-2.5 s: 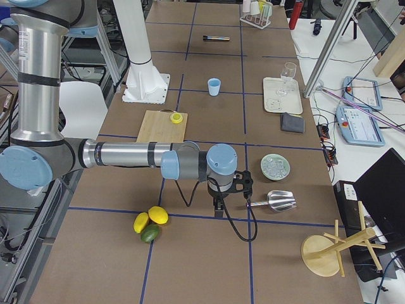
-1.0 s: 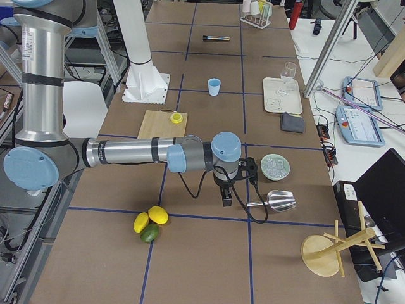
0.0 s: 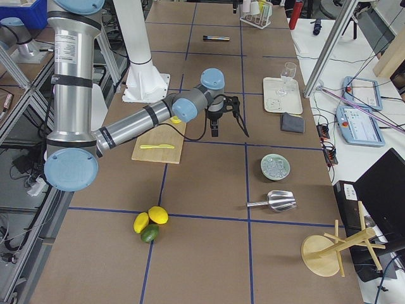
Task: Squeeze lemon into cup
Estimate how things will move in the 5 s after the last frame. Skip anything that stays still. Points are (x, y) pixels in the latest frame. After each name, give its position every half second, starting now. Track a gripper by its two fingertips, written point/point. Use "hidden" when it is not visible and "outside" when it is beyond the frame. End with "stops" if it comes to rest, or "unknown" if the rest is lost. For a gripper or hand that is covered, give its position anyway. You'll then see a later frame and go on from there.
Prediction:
robot's right gripper: (214, 120)/(215, 136) (197, 100)/(196, 113) (186, 102)/(185, 114) (181, 108)/(180, 120) (180, 110)/(178, 121) (179, 113)/(178, 124) (179, 113)/(177, 124) (179, 113)/(177, 123) (179, 115)/(178, 123) (178, 112)/(177, 120) (180, 112)/(180, 117)

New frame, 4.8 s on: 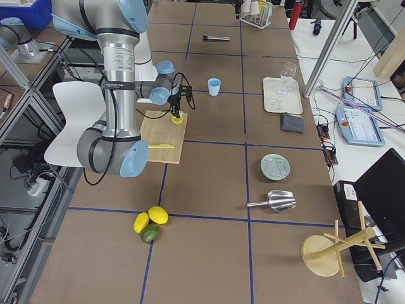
yellow lemon slice: (178, 114) (184, 109) (189, 103) (199, 94) (209, 84) (216, 78) (216, 78) (216, 78) hidden hidden hidden
robot's left gripper: (239, 13)/(237, 18) (239, 13)/(237, 18) (239, 13)/(238, 18) (239, 13)/(238, 18) (239, 13)/(238, 18) (239, 13)/(238, 18) (239, 13)/(238, 18) (239, 13)/(238, 18) (239, 13)/(238, 18) (237, 18)/(236, 24) (230, 24)/(229, 30)
robot's right gripper: (179, 113)/(178, 118) (184, 110)/(183, 115) (191, 100)/(190, 106) (205, 83)/(203, 88) (214, 76)/(213, 81) (217, 77)/(216, 82) (217, 77)/(215, 82) (217, 74)/(216, 82) (218, 71)/(216, 82) (224, 74)/(222, 85) (232, 79)/(231, 91)

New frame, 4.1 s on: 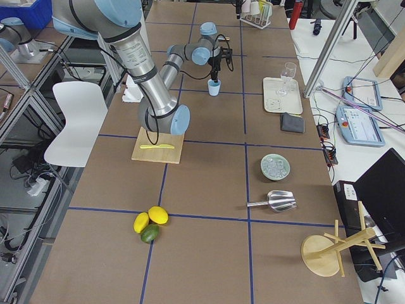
steel muddler with black tip: (216, 38) (216, 38) (216, 38) (216, 38) (216, 38) (216, 38) (216, 38) (221, 34) (226, 30) (235, 26) (236, 27)
robot's left gripper: (239, 13)/(238, 19) (235, 20)/(234, 26) (228, 27)/(228, 33) (225, 33)/(224, 39) (224, 34)/(224, 40) (224, 36)/(224, 40) (225, 38)/(225, 40) (226, 34)/(225, 36) (237, 25)/(237, 27) (246, 19)/(245, 21) (246, 23)/(245, 25)
robot's right gripper: (219, 71)/(217, 82) (226, 75)/(225, 86) (234, 80)/(233, 92) (238, 88)/(239, 100) (240, 90)/(241, 103) (241, 90)/(242, 103) (241, 91)/(242, 104) (242, 93)/(243, 106) (243, 94)/(244, 108) (241, 96)/(242, 110) (241, 98)/(241, 113)

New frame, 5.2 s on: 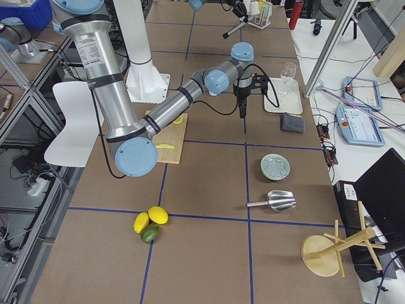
steel muddler with black tip: (237, 28) (237, 29) (236, 30) (231, 40) (225, 50) (221, 57) (220, 59) (219, 61) (219, 64) (219, 66) (219, 68)
robot's left gripper: (249, 20)/(247, 22) (250, 18)/(249, 19) (244, 18)/(243, 19) (234, 30)/(232, 31) (228, 42)/(226, 43) (228, 44)/(227, 45) (224, 44)/(223, 46) (224, 49)/(223, 51) (224, 54)/(223, 56) (225, 55)/(224, 57) (227, 55)/(226, 58)
robot's right gripper: (241, 103)/(242, 118) (240, 132)/(244, 148) (237, 159)/(244, 177) (235, 169)/(242, 188) (236, 168)/(243, 187) (236, 168)/(243, 186) (237, 166)/(244, 185) stops

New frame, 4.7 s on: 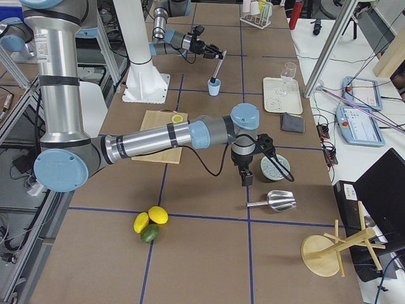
steel muddler with black tip: (219, 67) (220, 69) (220, 70) (221, 72) (222, 67) (222, 62) (225, 55) (229, 47) (230, 42) stops
robot's left gripper: (226, 55)/(224, 57) (227, 56)/(226, 58) (227, 60)/(226, 62) (227, 62)/(226, 64) (227, 62)/(226, 65) (228, 54)/(226, 56) (229, 38)/(227, 40) (235, 33)/(233, 36) (236, 31)/(233, 33) (236, 28)/(233, 31) (237, 35)/(234, 38)
robot's right gripper: (237, 165)/(245, 184) (237, 164)/(245, 183) (237, 164)/(245, 182) (237, 164)/(245, 182) (237, 164)/(245, 182) (238, 163)/(246, 182) (239, 162)/(247, 181) (241, 160)/(250, 178) stops

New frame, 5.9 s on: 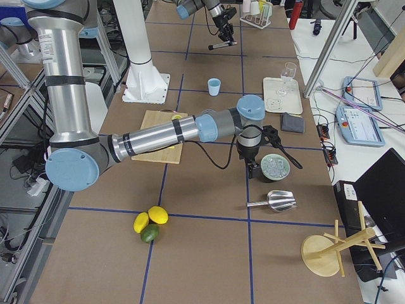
robot's left gripper: (231, 44)/(229, 47) (233, 42)/(232, 45) (231, 41)/(230, 44) (227, 43)/(226, 46) (227, 39)/(226, 42) (228, 41)/(228, 44) (229, 42)/(228, 45) (230, 39)/(230, 46) (235, 32)/(234, 41) (242, 17)/(241, 25) outside/(241, 4)

